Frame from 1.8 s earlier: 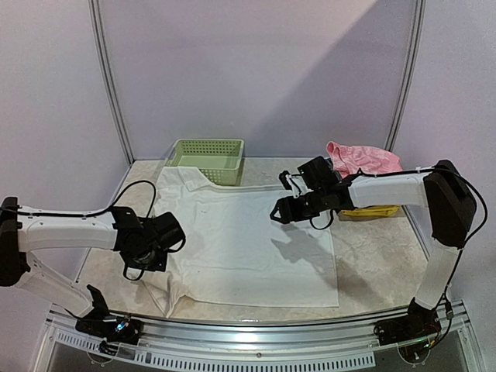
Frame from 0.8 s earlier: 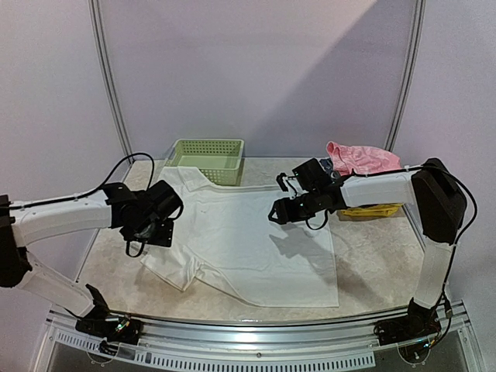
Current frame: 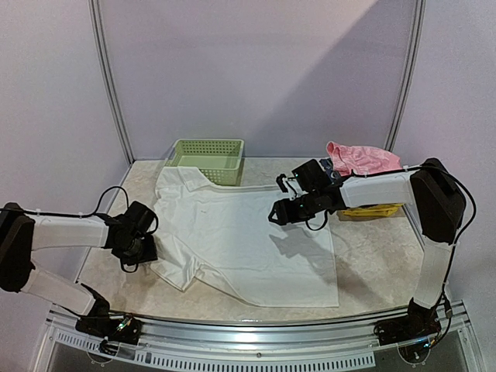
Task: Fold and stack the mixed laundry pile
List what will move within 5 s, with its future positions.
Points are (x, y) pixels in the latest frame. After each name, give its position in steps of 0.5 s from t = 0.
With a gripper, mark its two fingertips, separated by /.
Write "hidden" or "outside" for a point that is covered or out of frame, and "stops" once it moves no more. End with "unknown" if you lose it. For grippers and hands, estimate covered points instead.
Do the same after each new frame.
white T-shirt: (238, 241) (237, 241) (237, 242) (236, 242) (236, 242) (236, 242) (236, 242) (234, 241) (232, 236) (231, 230) (231, 226)
robot's left gripper: (141, 258)/(154, 255) (149, 258)/(149, 258) (135, 246)/(135, 246) (137, 255)/(137, 255) (144, 251)/(144, 251) (147, 248)/(147, 248) (146, 248)/(146, 248) (131, 238)/(131, 238) (124, 239)/(124, 239) (130, 219)/(130, 219) (138, 201)/(138, 201)
robot's right gripper: (270, 219)/(284, 217) (271, 219)/(286, 218) (290, 223)/(308, 221) (326, 241)/(348, 243) (320, 283)/(343, 281) (324, 301)/(342, 300) (328, 305)/(336, 304) (331, 290)/(331, 290) (339, 269)/(339, 269) (329, 248)/(330, 248) (326, 233)/(327, 233)

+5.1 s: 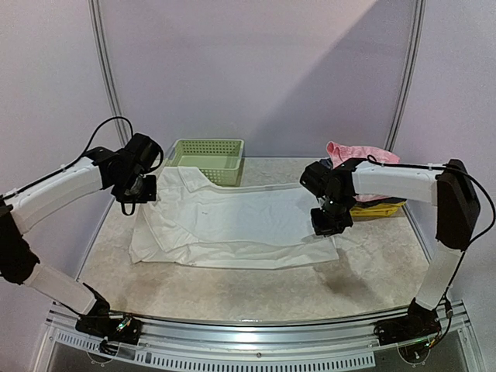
robot's left gripper: (143, 196)/(143, 196) (153, 192)/(153, 192) (161, 189)/(161, 189) (151, 178)/(174, 182) (122, 205)/(151, 204) (123, 247)/(143, 242) (130, 252)/(144, 245) (130, 252)/(143, 244) (140, 245)/(141, 244) stops
robot's right gripper: (326, 234)/(327, 234) (326, 236)/(327, 236) (327, 238)/(328, 238) (330, 238)/(344, 237) (328, 223)/(354, 225) (323, 229)/(348, 232) (321, 231)/(345, 235) (321, 233)/(344, 238) (325, 240)/(347, 244) (329, 248)/(349, 253) (332, 257)/(344, 260)

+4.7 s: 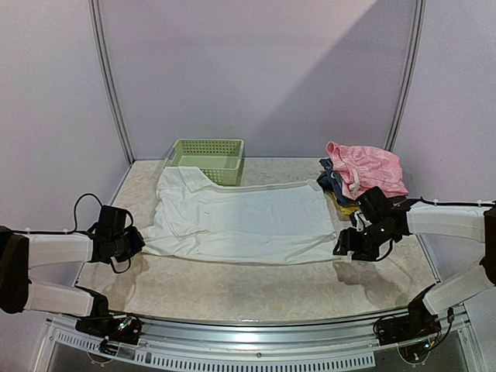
white T-shirt: (234, 222) (234, 222) (233, 221) (235, 225) (238, 232) (238, 242) stops
robot's left gripper: (139, 243)/(139, 243) (138, 242)/(138, 242) (136, 240)/(136, 240) (114, 218)/(114, 218) (124, 255)/(124, 255) (115, 261)/(121, 248) (114, 247)/(127, 232) (121, 219)/(137, 211) (140, 196)/(156, 191) (175, 194)/(187, 190) (189, 201)/(200, 199)
robot's right gripper: (334, 252)/(352, 257) (331, 256)/(339, 258) (334, 246)/(334, 246) (350, 224)/(351, 224) (356, 254)/(356, 255) (355, 247)/(370, 254) (350, 220)/(368, 228) (332, 208)/(352, 214) (326, 209)/(346, 214) (325, 209)/(345, 214) (323, 213)/(344, 217)

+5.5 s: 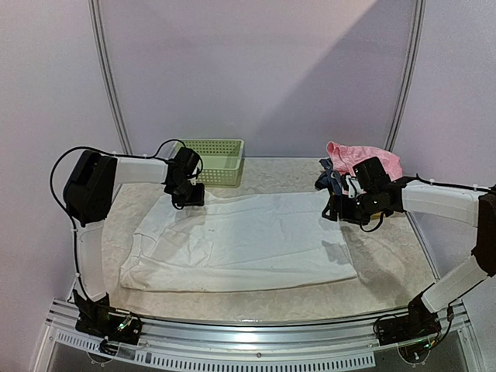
robot's left gripper: (192, 204)/(203, 204) (198, 206)/(198, 206) (195, 198)/(195, 198) (190, 203)/(190, 203) (183, 238)/(193, 242) (166, 212)/(179, 211) (173, 211)/(178, 211) (165, 197)/(165, 197) (157, 219)/(157, 219) (159, 223)/(159, 223) (160, 225)/(160, 225)
robot's right gripper: (323, 214)/(343, 218) (323, 214)/(343, 218) (324, 214)/(344, 217) (325, 213)/(346, 216) (322, 205)/(344, 209) (317, 211)/(338, 215) (317, 211)/(338, 215) (316, 215)/(336, 219) (316, 216)/(332, 219) (317, 209)/(329, 210) (322, 208)/(323, 208)

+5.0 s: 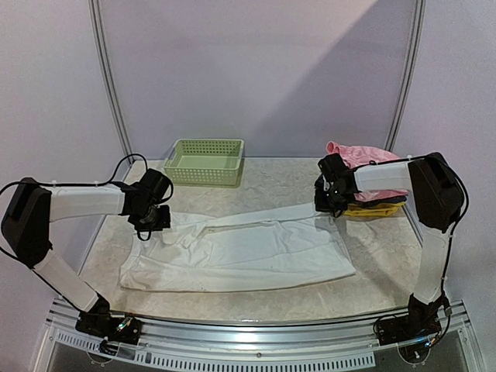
robot's left gripper: (160, 225)/(160, 225) (159, 209)/(159, 209) (162, 227)/(162, 227) (159, 232)/(161, 232) (151, 221)/(168, 221) (157, 211)/(172, 210) (166, 211)/(166, 211) (146, 215)/(147, 215) (138, 218)/(155, 211) (161, 245)/(176, 245) (163, 269)/(176, 270)
robot's right gripper: (323, 208)/(323, 208) (329, 198)/(330, 198) (335, 220)/(336, 220) (336, 222)/(337, 222) (324, 218)/(337, 219) (296, 208)/(308, 208) (295, 216)/(305, 217) (297, 214)/(307, 215) stops

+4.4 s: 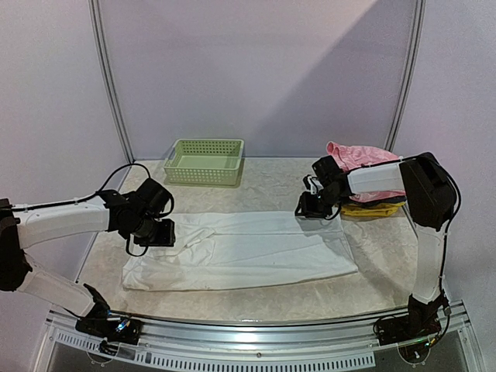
white T-shirt: (239, 249) (242, 248) (246, 245) (250, 240) (245, 241) (239, 244) (239, 244) (239, 244) (233, 243) (218, 242) (212, 242)
robot's left gripper: (159, 240)/(175, 240) (162, 268)/(175, 269) (173, 255)/(185, 256) (177, 227)/(187, 227) (164, 216)/(173, 215) (140, 212)/(163, 207) (122, 215)/(142, 208) (129, 223)/(141, 219) (129, 212)/(130, 211) (111, 187)/(114, 186) (107, 186)/(128, 181)
robot's right gripper: (298, 214)/(307, 215) (299, 215)/(309, 216) (303, 217)/(313, 218) (307, 222)/(317, 223) (290, 241)/(300, 240) (287, 242)/(299, 241) (285, 229)/(300, 228) (287, 231)/(302, 229) stops

